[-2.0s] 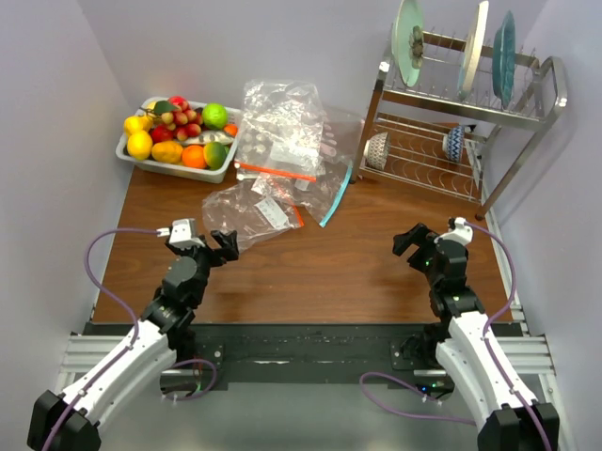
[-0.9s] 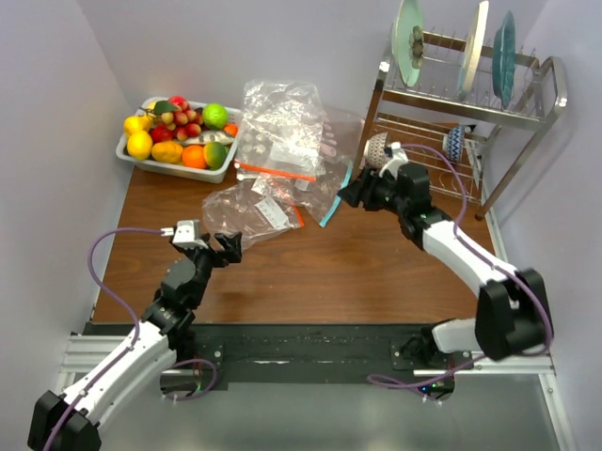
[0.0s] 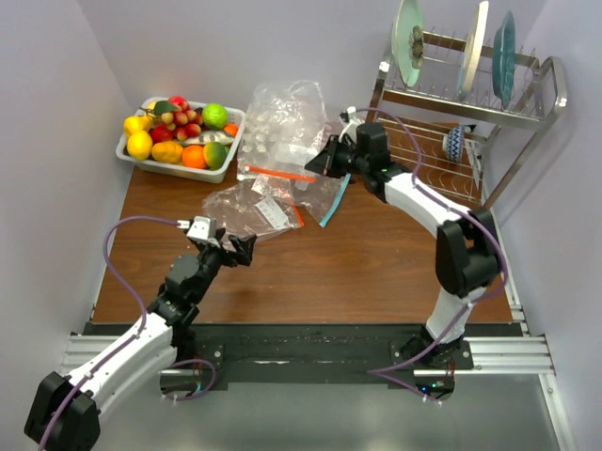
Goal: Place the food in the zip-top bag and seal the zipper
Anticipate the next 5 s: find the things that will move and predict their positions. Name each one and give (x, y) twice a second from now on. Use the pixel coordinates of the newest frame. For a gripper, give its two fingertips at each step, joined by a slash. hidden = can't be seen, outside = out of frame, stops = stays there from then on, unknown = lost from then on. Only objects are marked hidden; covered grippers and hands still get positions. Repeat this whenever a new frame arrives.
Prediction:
clear zip-top bag with orange zipper: (288, 132) (324, 158) (333, 174) (332, 175) (332, 176) (333, 176) (342, 175) (367, 174) (359, 193) (358, 198) (349, 209)
robot's left gripper: (225, 228)/(254, 234) (248, 203)/(276, 217) (281, 207)/(303, 232) (299, 208)/(316, 232) (316, 203)/(322, 211) (317, 202)/(325, 211) (321, 203)/(321, 203) (341, 187)/(341, 187) (339, 199)/(339, 199) (339, 201)/(339, 201) (327, 205)/(327, 205)
robot's right gripper: (306, 166)/(306, 166) (329, 180)/(329, 180) (339, 201)/(339, 201) (338, 201)/(338, 201) (337, 201)/(337, 201) (337, 201)/(337, 201) (338, 194)/(351, 199) (364, 211)/(379, 208) (347, 216)/(360, 212) (339, 222)/(346, 220) (356, 202)/(356, 202)

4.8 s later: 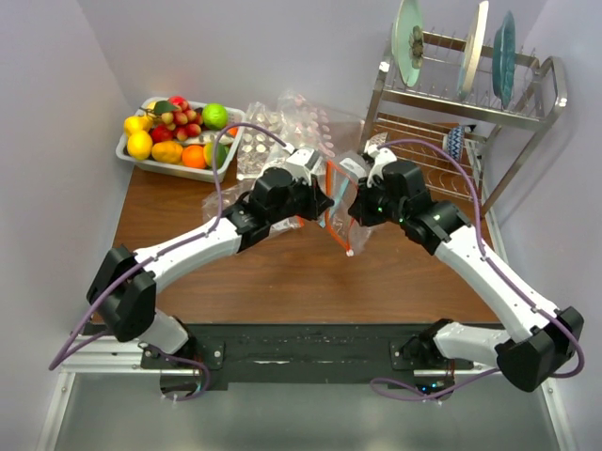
clear zip-top bag with orange zipper: (350, 203) (347, 221) (345, 229) (344, 234) (342, 239) (341, 236) (338, 232) stops
robot's left gripper: (332, 201)/(332, 201) (316, 215)/(316, 215) (295, 227)/(295, 227) (302, 230)/(302, 230) (305, 228)/(305, 228) (291, 216)/(304, 220) (264, 192)/(293, 198) (211, 165)/(240, 160) (203, 159)/(229, 154) (204, 157)/(222, 154) (203, 151)/(221, 147)
robot's right gripper: (350, 210)/(350, 210) (355, 214)/(355, 214) (350, 225)/(350, 225) (339, 220)/(342, 219) (334, 222)/(334, 222) (331, 216)/(331, 216) (327, 214)/(327, 214) (321, 215)/(321, 215) stops

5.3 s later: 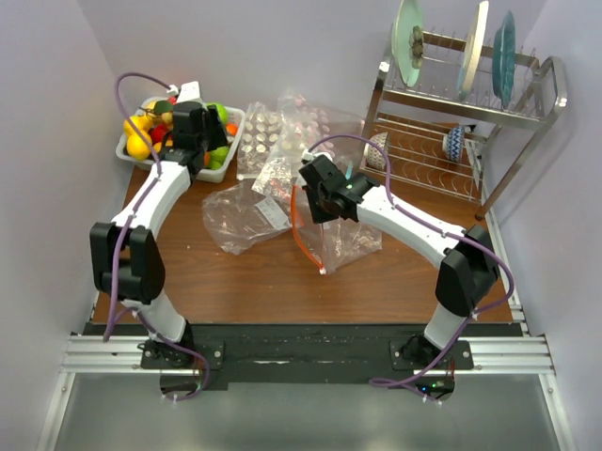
clear zip-top bag with orange zipper: (334, 229) (325, 225) (319, 223) (320, 223) (327, 224) (335, 223) (341, 220) (337, 217) stops
green mango: hidden (242, 165) (269, 188) (282, 208) (288, 217) (300, 216) (319, 218) (328, 220) (365, 223) (368, 224) (372, 230)
robot's left gripper: (203, 137)/(222, 132) (231, 170)/(246, 168) (269, 198)/(281, 198) (272, 209)/(283, 209) (279, 221)/(291, 220) (289, 215)/(302, 214) (307, 219)/(319, 219) (301, 210)/(324, 210) (282, 189)/(310, 192) (214, 152)/(248, 148) (187, 154)/(217, 149)
robot's right gripper: (319, 215)/(319, 215) (311, 209)/(311, 209) (298, 210)/(298, 210) (298, 207)/(298, 207) (298, 205)/(298, 205) (308, 205)/(308, 205) (310, 200)/(310, 200) (317, 198)/(317, 198) stops

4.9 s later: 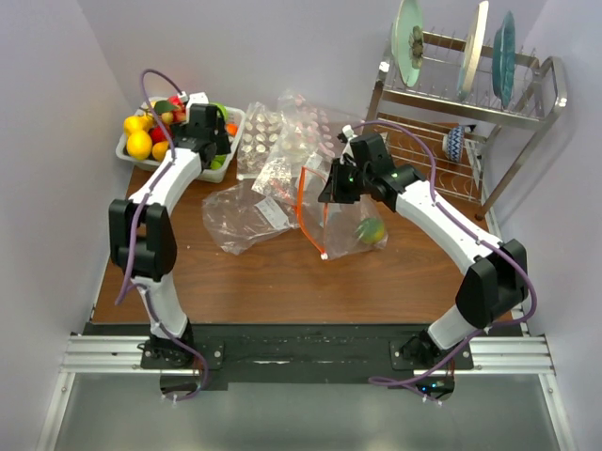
clear zip-top bag with orange zipper: (339, 216) (339, 216) (339, 216) (331, 214) (320, 211) (316, 208) (316, 205) (316, 205) (321, 209) (322, 210) (310, 202)
green mango: (372, 230) (372, 231) (372, 231) (363, 231) (349, 230) (343, 227) (342, 218) (342, 220) (350, 221) (351, 221) (333, 223)
orange: hidden hidden hidden hidden (270, 151) (291, 182) (300, 203) (322, 221) (332, 226) (334, 226) (318, 225)
robot's left gripper: (187, 152)/(217, 147) (182, 161)/(209, 157) (186, 160)/(209, 156) (208, 134)/(231, 129) (268, 154)/(281, 152) (285, 188)/(296, 187) (293, 205)/(308, 205) (288, 203)/(313, 202) (248, 164)/(279, 163) (169, 142)/(201, 133) (148, 152)/(178, 142)
robot's right gripper: (321, 198)/(321, 198) (322, 198)/(322, 198) (322, 198)/(322, 198) (315, 195)/(315, 195) (305, 191)/(305, 191) (303, 189)/(303, 189) (305, 184)/(305, 184) (303, 185)/(303, 185) (309, 191)/(309, 191) (310, 191)/(310, 191) (307, 183)/(307, 183)

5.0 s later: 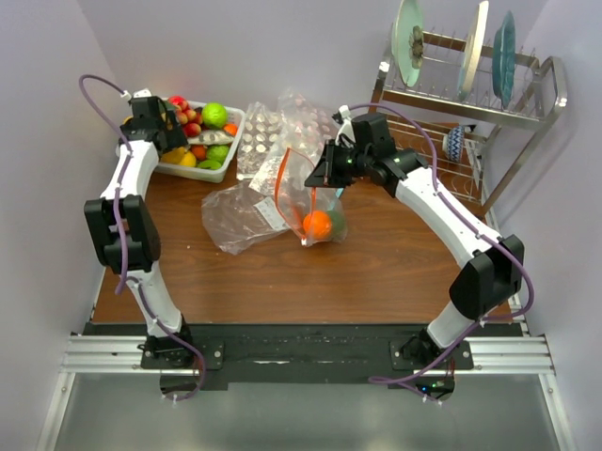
clear zip-top bag with orange zipper: (309, 201) (310, 202) (310, 202) (310, 202) (312, 204) (315, 205) (323, 207) (325, 207) (322, 203) stops
green mango: (331, 224) (332, 224) (332, 224) (332, 224) (336, 224) (340, 225) (350, 225) (354, 225) (348, 226) stops
orange: (317, 225) (318, 225) (318, 225) (318, 225) (321, 226) (324, 228) (333, 228) (336, 227) (329, 224) (325, 228) (328, 229)
yellow mango: (170, 151) (172, 151) (177, 151) (203, 144) (260, 169) (284, 189) (298, 198) (301, 185) (313, 213) (310, 221) (311, 223)
robot's left gripper: (148, 153)/(177, 142) (159, 155)/(180, 145) (165, 154)/(184, 145) (191, 146)/(207, 137) (253, 167)/(265, 165) (270, 187)/(285, 187) (281, 197)/(302, 197) (293, 186)/(316, 186) (294, 177)/(325, 178) (222, 138)/(254, 135) (163, 143)/(193, 132)
robot's right gripper: (307, 183)/(307, 183) (306, 184)/(306, 184) (306, 184)/(306, 184) (306, 185)/(306, 185) (306, 186)/(306, 186) (306, 187)/(306, 187) (312, 188)/(312, 188) (316, 188)/(316, 188) (323, 181)/(323, 181) (318, 186)/(318, 186) (317, 188)/(317, 188)

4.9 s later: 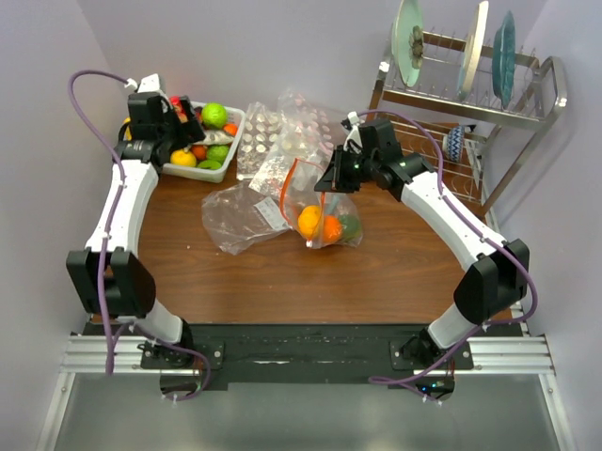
bunch of red lychees: (177, 119) (177, 119) (177, 119) (177, 119) (177, 119) (179, 121) (178, 122) (169, 96) (200, 82) (245, 122) (277, 161)
robot's left gripper: (171, 139)/(201, 129) (139, 139)/(164, 122) (133, 133)/(147, 116) (132, 117)/(143, 101) (139, 111)/(149, 95) (146, 115)/(154, 104) (156, 106)/(156, 106) (144, 72)/(145, 72) (162, 33)/(162, 33) (230, 82)/(230, 82) (277, 135)/(277, 135)

